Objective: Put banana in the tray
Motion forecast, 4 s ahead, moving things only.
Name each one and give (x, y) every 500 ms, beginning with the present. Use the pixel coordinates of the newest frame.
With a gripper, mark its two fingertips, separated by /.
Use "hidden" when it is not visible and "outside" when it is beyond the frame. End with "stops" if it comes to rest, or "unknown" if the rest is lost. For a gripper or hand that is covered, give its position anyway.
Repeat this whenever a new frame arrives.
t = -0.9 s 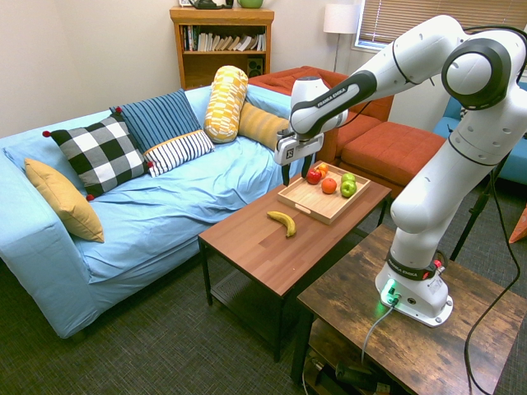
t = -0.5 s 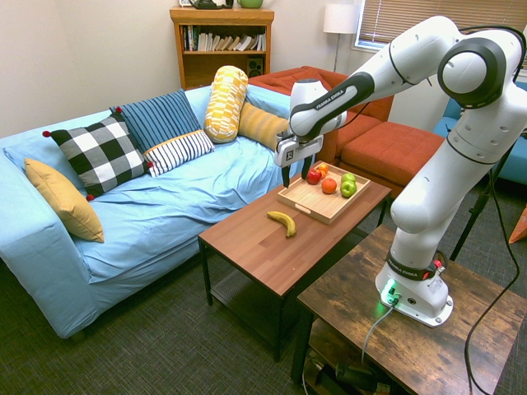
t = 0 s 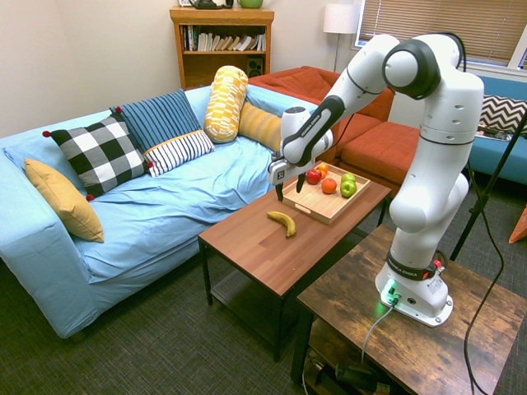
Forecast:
yellow banana: (284, 221) (284, 221) (284, 221) (284, 221) (283, 221) (280, 214) (294, 189) (319, 183) (321, 193)
robot gripper: (281, 202)/(298, 193) (277, 219)/(295, 211) (277, 224)/(294, 216) (277, 227)/(294, 220) (279, 226)/(290, 220) (279, 218)/(286, 213) (293, 193)/(300, 188) (319, 186)/(324, 183) (321, 196)/(328, 192)

